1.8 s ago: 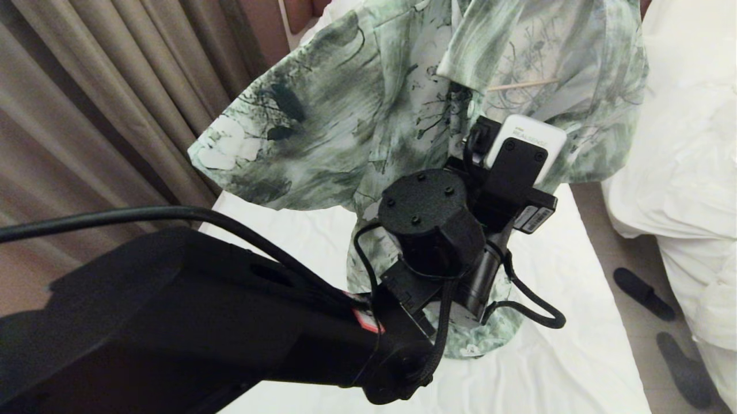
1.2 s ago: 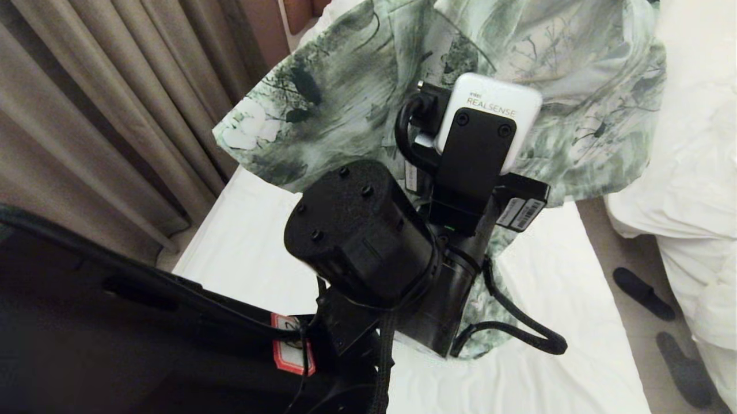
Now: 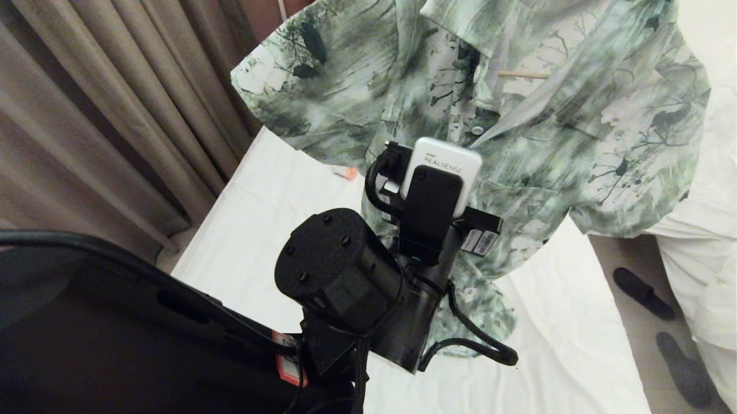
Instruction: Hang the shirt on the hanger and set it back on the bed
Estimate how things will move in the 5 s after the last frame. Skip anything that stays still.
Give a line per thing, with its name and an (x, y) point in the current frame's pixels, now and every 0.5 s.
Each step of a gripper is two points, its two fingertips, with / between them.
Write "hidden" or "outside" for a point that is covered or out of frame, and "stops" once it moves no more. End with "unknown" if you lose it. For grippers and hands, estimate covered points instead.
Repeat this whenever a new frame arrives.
green floral shirt: (484, 129) (491, 129) (491, 129) (491, 129) (490, 130) (497, 130) (507, 130) (515, 129) (521, 122) (525, 123) (543, 142)
thin cream wire hanger: (537, 21) (544, 21) (548, 21) (550, 21) (552, 22) (567, 20) (582, 17) (595, 14) (611, 7) (620, 13) (624, 32)
robot's left gripper: (464, 162)/(465, 162) (452, 149)/(476, 157) (457, 186)/(524, 219) (442, 196)/(497, 224) (364, 218)/(365, 218) (250, 211)/(251, 211) (232, 223)/(233, 223) (231, 222)/(233, 222) (228, 222)/(229, 222) (225, 222)/(226, 222) (247, 174)/(248, 174)

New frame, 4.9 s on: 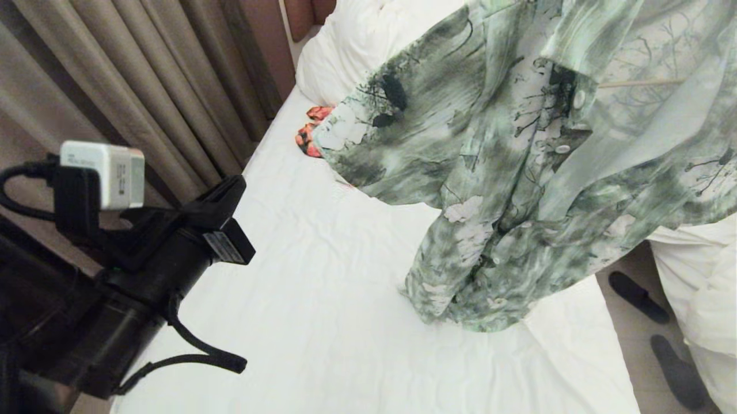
green floral shirt: (544, 140) (536, 152) (525, 159) (519, 159) (520, 159) (521, 159) (519, 159) (518, 159) (516, 159) (523, 159) (523, 159)
thin cream wire hanger: (631, 28) (579, 61) (546, 78) (540, 82) (542, 83) (543, 83) (541, 83) (538, 83) (536, 83) (544, 85) (549, 87)
robot's left gripper: (243, 183)/(245, 183) (292, 137)/(293, 137) (371, 116)/(372, 116) (442, 119)/(444, 119) (434, 123)/(479, 130) (417, 100)/(501, 108) (429, 93)/(529, 102) (458, 88)/(573, 97) (493, 96)/(558, 103) (505, 80)/(509, 80) (422, 36)/(425, 36)

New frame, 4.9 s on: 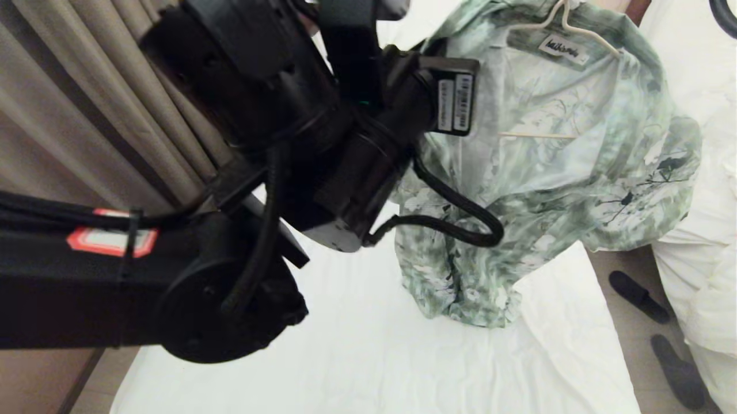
green floral shirt: (525, 159) (508, 159) (511, 163) (515, 167) (529, 171) (542, 173) (547, 174) stops
thin cream wire hanger: (550, 87) (540, 83) (536, 81) (534, 80) (534, 85) (528, 87) (521, 91) (515, 96) stops
robot's left gripper: (441, 47)/(444, 47) (357, 55)/(360, 55) (338, 100)/(340, 101) (325, 131)/(327, 131) (352, 167)/(354, 168) (395, 205)/(397, 206) (410, 191)/(412, 192) (443, 195)/(445, 196) (434, 191)/(436, 192) (427, 209)/(433, 212) (403, 202)/(452, 226)

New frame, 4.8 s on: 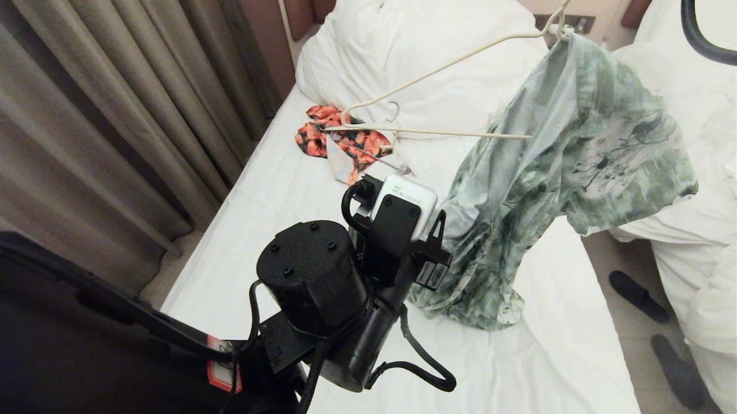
green floral shirt: (550, 177) (547, 181) (543, 185) (525, 191) (515, 224) (508, 275) (495, 288) (488, 292) stops
thin cream wire hanger: (515, 97) (509, 100) (495, 108) (474, 110) (462, 112) (453, 113) (457, 110) (468, 114) (492, 186) (517, 262) (516, 317)
robot's left gripper: (407, 200)/(442, 217) (423, 195)/(460, 212) (489, 161)/(490, 162) (511, 157)/(552, 176) (474, 135)/(541, 162) (452, 126)/(526, 153) (446, 141)/(522, 172) (446, 167)/(486, 184) (389, 205)/(390, 206) (302, 201)/(304, 201) (239, 196)/(241, 196)
robot's right gripper: outside outside outside outside outside outside outside outside (506, 40)/(508, 40) (507, 161)/(509, 161) (507, 243)/(508, 243)

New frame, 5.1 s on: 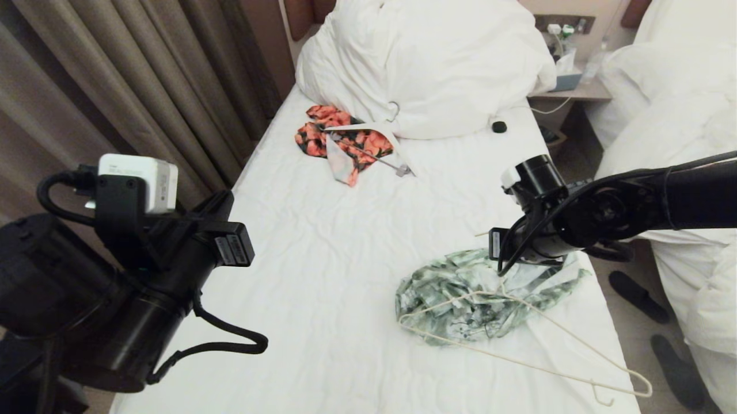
thin cream wire hanger: (512, 329) (495, 329) (484, 319) stops
robot's left gripper: (230, 197)/(231, 197) (209, 196)/(211, 196) (200, 189)/(202, 189) (161, 192)/(162, 193) (95, 228)/(96, 228) outside outside outside outside outside outside
robot's right gripper: (503, 257)/(505, 257) (492, 269)/(494, 269) (492, 276)/(510, 276) (507, 275)/(536, 274) (575, 271)/(576, 271) (721, 290)/(722, 290) outside outside outside outside outside

